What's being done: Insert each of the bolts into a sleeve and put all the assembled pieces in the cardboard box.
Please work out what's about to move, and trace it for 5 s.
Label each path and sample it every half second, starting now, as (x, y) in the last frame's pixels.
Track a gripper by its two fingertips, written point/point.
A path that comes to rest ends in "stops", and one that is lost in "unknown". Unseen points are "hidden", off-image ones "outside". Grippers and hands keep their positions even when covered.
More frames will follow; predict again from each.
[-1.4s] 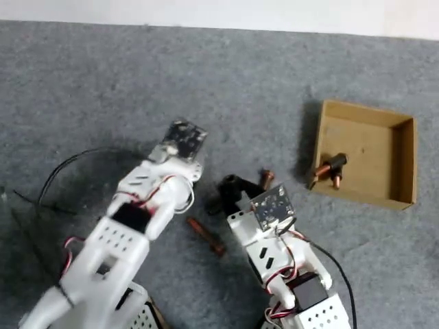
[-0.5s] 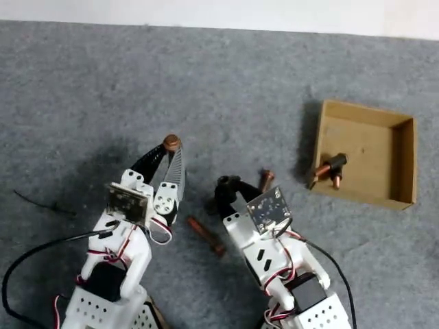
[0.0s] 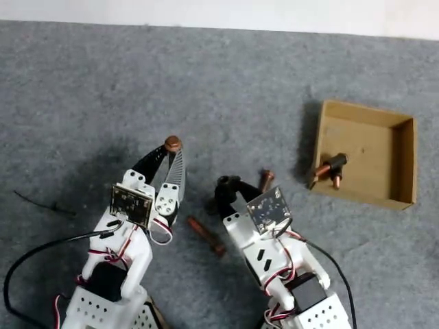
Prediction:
copper bolt: (174, 145) (180, 152) (187, 160) (193, 165) (197, 169) (205, 176) (226, 190) (267, 179) (309, 168) (338, 157) (344, 157)
black sleeve: (226, 186) (226, 187) (226, 187) (224, 190) (221, 194) (222, 195) (230, 192) (269, 179) (309, 166) (338, 154) (344, 148)
left gripper: (167, 146)/(180, 147) (171, 149)/(183, 148) (176, 151)/(186, 148) (180, 154)/(189, 150) (185, 156)/(194, 152) (192, 164)/(201, 160) (202, 179)/(215, 174) (191, 172)/(211, 164) (179, 165)/(207, 154) (172, 161)/(205, 148) (172, 161)/(205, 150)
right gripper: (219, 186)/(233, 179) (218, 187)/(232, 179) (218, 187)/(231, 179) (216, 190)/(228, 181) (212, 195)/(224, 184) (213, 195)/(225, 184) (220, 192)/(233, 182) (260, 177)/(274, 171) (299, 161)/(315, 159) (327, 150)/(344, 151) (334, 153)/(351, 156)

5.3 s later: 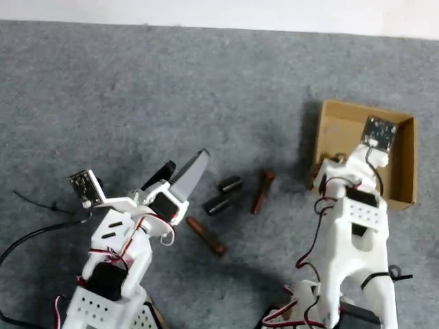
copper bolt: (344, 167) (345, 160) (346, 159) (354, 160) (357, 159) hidden hidden (358, 159) stops
left gripper: (173, 162)/(206, 150) (172, 163)/(206, 151) (172, 165)/(206, 152) (171, 165)/(206, 153) (171, 165)/(206, 153) (171, 165)/(206, 153) (167, 164)/(201, 150) (153, 160)/(185, 143) (153, 160)/(185, 143) (152, 160)/(184, 143) (149, 160)/(180, 141)
right gripper: (335, 163)/(350, 166) (335, 157)/(350, 157) (338, 159)/(353, 156) (346, 162)/(360, 156) (348, 163)/(365, 155) (347, 164)/(367, 156) (333, 166)/(353, 161) (296, 170)/(315, 166) (242, 192)/(260, 185) (230, 194)/(248, 188) (221, 189)/(241, 180)

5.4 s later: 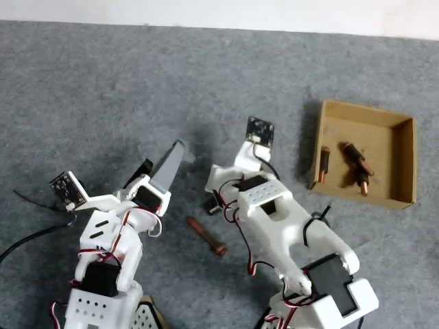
copper bolt: hidden hidden hidden hidden (261, 191) (261, 191) (261, 191) (261, 191) (261, 191) (252, 186) (229, 172)
black sleeve: hidden hidden hidden hidden (299, 176) (318, 178) (337, 180) (337, 180) (337, 180) (322, 179) (286, 175)
left gripper: (149, 160)/(180, 141) (149, 160)/(180, 141) (169, 167)/(199, 154) (188, 174)/(217, 168) (208, 180)/(235, 180) (228, 185)/(253, 187) (248, 190)/(270, 195) (253, 188)/(272, 192) (257, 187)/(272, 190) (250, 180)/(259, 181) (224, 166)/(234, 165)
right gripper: (221, 189)/(242, 180) (226, 193)/(241, 184) (248, 185)/(263, 179) (270, 178)/(285, 173) (291, 175)/(306, 170) (310, 176)/(325, 173) (329, 178)/(344, 176) (329, 178)/(344, 176) (329, 178)/(344, 176) (314, 176)/(330, 174) (279, 172)/(293, 168)

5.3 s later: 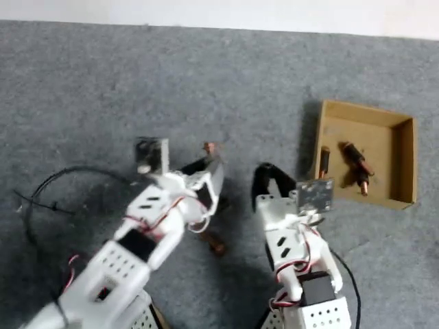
copper bolt: (215, 163) (183, 151) (186, 151) (188, 156) (191, 160) (193, 161) (193, 162) (194, 165) (199, 171) (213, 187) (223, 193)
black sleeve: (265, 172) (228, 182) (213, 191) (215, 189) (217, 188) (216, 189) (216, 190) (214, 191) (213, 192) (215, 191) (222, 189)
left gripper: (209, 158)/(219, 156) (176, 144)/(187, 139) (178, 142)/(190, 138) (181, 147)/(192, 143) (183, 151)/(194, 147) (185, 151)/(196, 147) (185, 153)/(197, 149) (186, 156)/(198, 152) (188, 162)/(201, 158) (197, 175)/(215, 173) (189, 172)/(218, 170)
right gripper: (257, 170)/(272, 165) (220, 180)/(234, 174) (204, 190)/(217, 182) (205, 187)/(219, 179) (206, 186)/(220, 178) (206, 187)/(220, 178) (205, 188)/(218, 179) (204, 189)/(218, 180) (203, 190)/(217, 181) (205, 189)/(219, 181) (212, 187)/(226, 178)

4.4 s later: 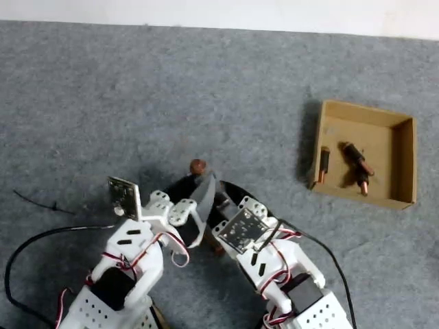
copper bolt: (211, 186) (221, 194) (233, 188) (302, 161) (335, 153) (350, 140) hidden hidden hidden hidden hidden
black sleeve: (214, 192) (219, 190) (233, 185) (302, 160) (335, 151) (350, 139) hidden hidden hidden hidden hidden
left gripper: (197, 175)/(213, 172) (196, 176)/(226, 177) (160, 156)/(183, 143) (147, 151)/(153, 150) (148, 154)/(154, 153) (149, 158)/(155, 159) stops
right gripper: (204, 190)/(217, 181) (209, 188)/(223, 179) (222, 183)/(239, 174) (292, 156)/(309, 155) (326, 149)/(344, 149) (350, 148)/(367, 148) (369, 168)/(385, 166) (379, 176)/(393, 172) (377, 177)/(392, 173) (376, 178)/(391, 173) (375, 181)/(390, 174)

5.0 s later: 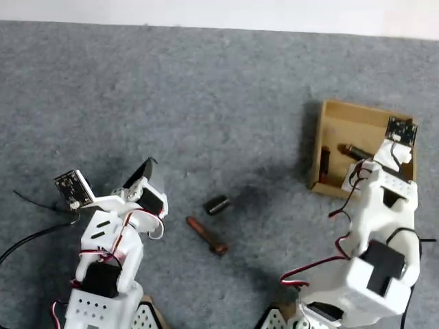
left gripper: (149, 159)/(155, 160) (149, 159)/(155, 160) (147, 159)/(153, 160) (117, 156)/(123, 158) (93, 159)/(100, 159) (75, 161)/(83, 161) (69, 161)/(77, 162) stops
right gripper: (375, 181)/(390, 174) (385, 188)/(404, 178) (374, 175)/(395, 169) (311, 171)/(333, 169) (231, 205)/(247, 193) (218, 220)/(227, 201) (216, 218)/(226, 199) (215, 217)/(226, 199) (214, 216)/(226, 199) (211, 214)/(226, 199) (206, 210)/(228, 200)

